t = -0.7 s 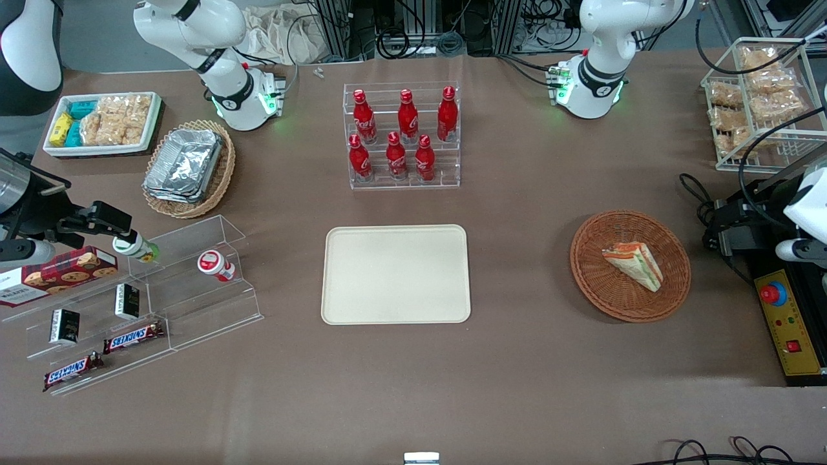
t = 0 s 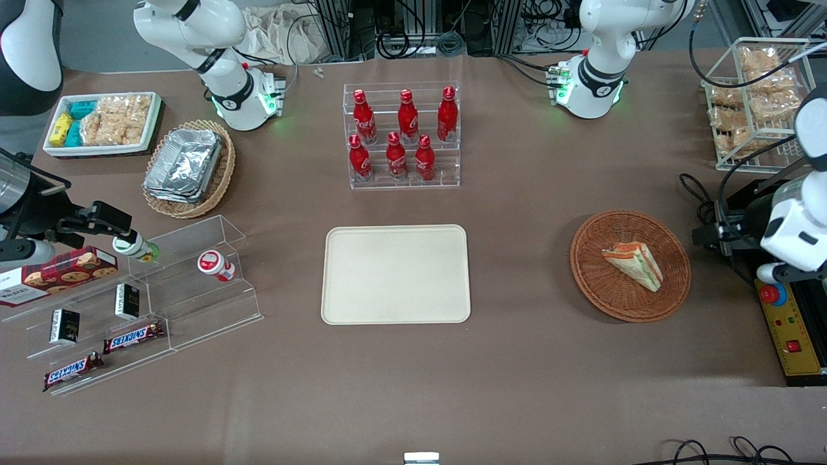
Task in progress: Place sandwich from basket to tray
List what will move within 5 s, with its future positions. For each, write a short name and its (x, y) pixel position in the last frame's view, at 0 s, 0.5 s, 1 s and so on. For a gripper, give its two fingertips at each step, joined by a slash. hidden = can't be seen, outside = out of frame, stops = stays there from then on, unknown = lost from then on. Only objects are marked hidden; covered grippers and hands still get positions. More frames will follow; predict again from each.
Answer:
wrapped triangular sandwich: (634, 265) (634, 265) (634, 265) (634, 265) (634, 265) (636, 268) (640, 273) (659, 265) (624, 259) (523, 267) hidden
gripper: (696, 242)/(742, 235) (660, 269)/(687, 240) (642, 272)/(659, 241) (633, 276)/(648, 244) (629, 275)/(643, 247) (634, 278)/(639, 265) (644, 278)/(647, 272) (670, 264)/(674, 259) (623, 252)/(629, 248) (518, 260)/(524, 258) (455, 271)/(461, 270)

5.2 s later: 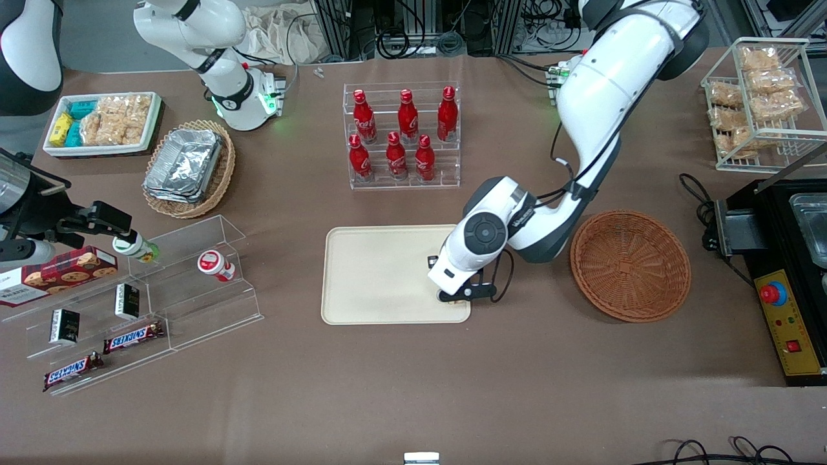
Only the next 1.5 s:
gripper: (448, 269)/(454, 268) (441, 272)/(460, 270) (455, 275)/(493, 269) (550, 276)/(593, 262)

